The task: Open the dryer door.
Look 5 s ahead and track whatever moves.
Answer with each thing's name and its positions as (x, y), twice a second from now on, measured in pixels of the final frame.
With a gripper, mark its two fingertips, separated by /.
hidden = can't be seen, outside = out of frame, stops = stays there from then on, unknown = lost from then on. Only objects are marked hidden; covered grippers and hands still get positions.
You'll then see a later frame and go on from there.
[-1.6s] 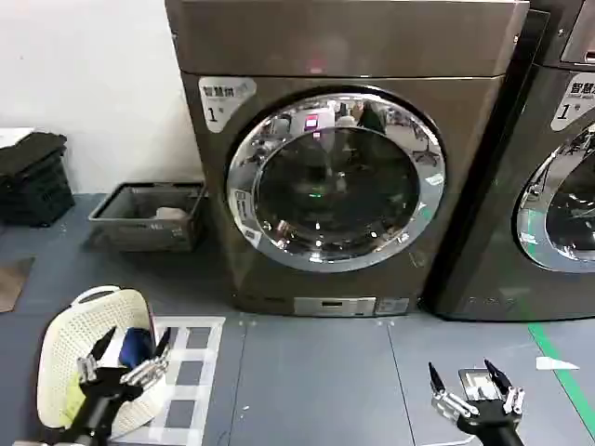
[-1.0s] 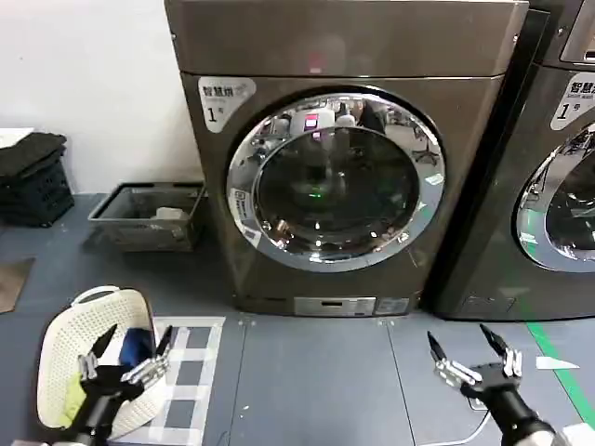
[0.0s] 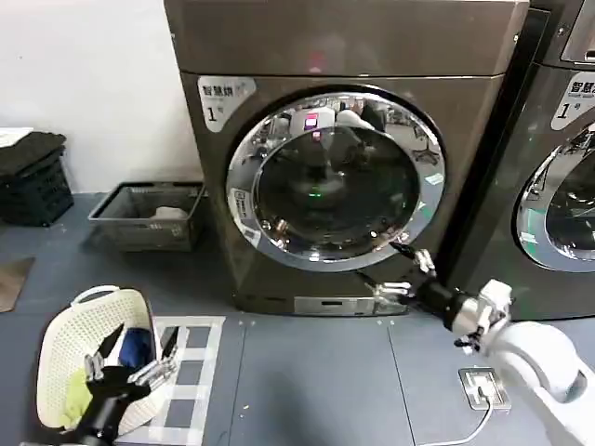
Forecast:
right gripper: (355, 270)/(390, 242) (332, 260)/(363, 231) (309, 249)/(336, 220) (288, 240)/(312, 210) (271, 236)/(297, 206) (258, 231)/(284, 203) (249, 230)/(276, 202) (240, 229)/(267, 201) (232, 229)/(259, 200) (226, 230)/(253, 201) (220, 231)/(246, 202)

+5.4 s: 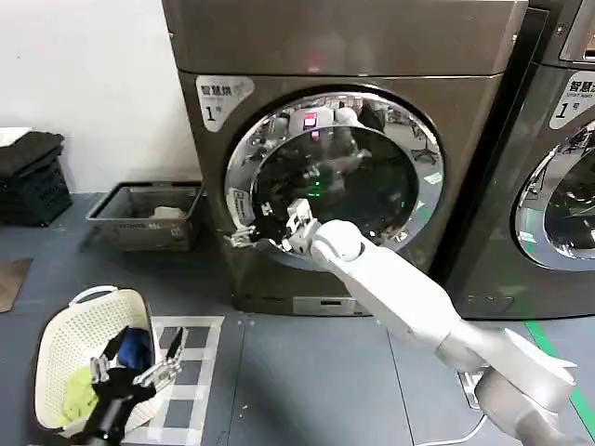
round chrome and glass dryer door: (336, 182) (332, 186) (328, 191) (327, 201) (331, 216) (338, 232) (351, 241) (364, 249) (375, 253) (395, 260) (431, 271)
left gripper: (127, 326)/(182, 327) (125, 322)/(180, 324) (123, 318)/(177, 321) (114, 308)/(168, 310) (113, 288)/(165, 291) (140, 257)/(187, 269) (194, 243)/(229, 272) (251, 239)/(273, 286) (294, 240)/(310, 296) (329, 245)/(346, 301) (366, 250)/(387, 301)
right gripper: (216, 231)/(241, 203) (215, 249)/(240, 216) (214, 266)/(239, 229) (218, 284)/(242, 242) (233, 322)/(257, 266) (255, 358)/(276, 294) (280, 381)/(299, 310) (303, 399)/(322, 321) (342, 371)/(366, 308) (424, 342)/(458, 298) (487, 335)/(531, 303)

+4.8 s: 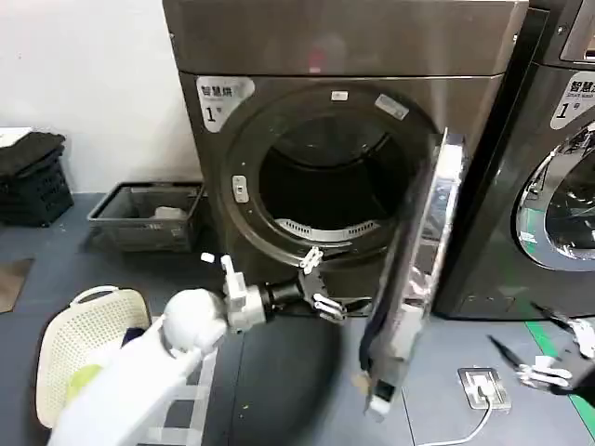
round chrome and glass dryer door: (416, 268) (453, 277) (492, 283) (526, 283) (545, 278) (550, 270) stops
left gripper: (351, 250)/(371, 300) (387, 251)/(410, 302) (423, 250)/(449, 302) (452, 245)/(481, 296) (467, 236)/(497, 285) (440, 230)/(470, 272) (421, 230)/(452, 271) (414, 231)/(449, 276) (410, 232)/(452, 282) (314, 230)/(355, 265) (212, 247)/(251, 262)

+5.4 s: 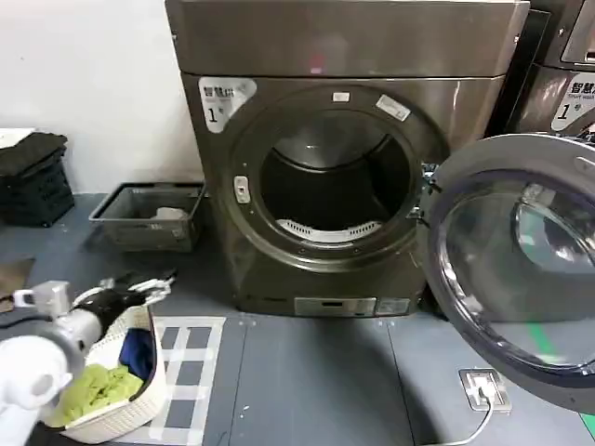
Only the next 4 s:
left gripper: (139, 272)/(177, 270) (106, 316)/(144, 301) (93, 358)/(130, 328) (84, 365)/(122, 335) (74, 373)/(115, 341) (71, 378)/(112, 346) (71, 381)/(112, 349) (71, 383)/(111, 352) (71, 385)/(111, 354)

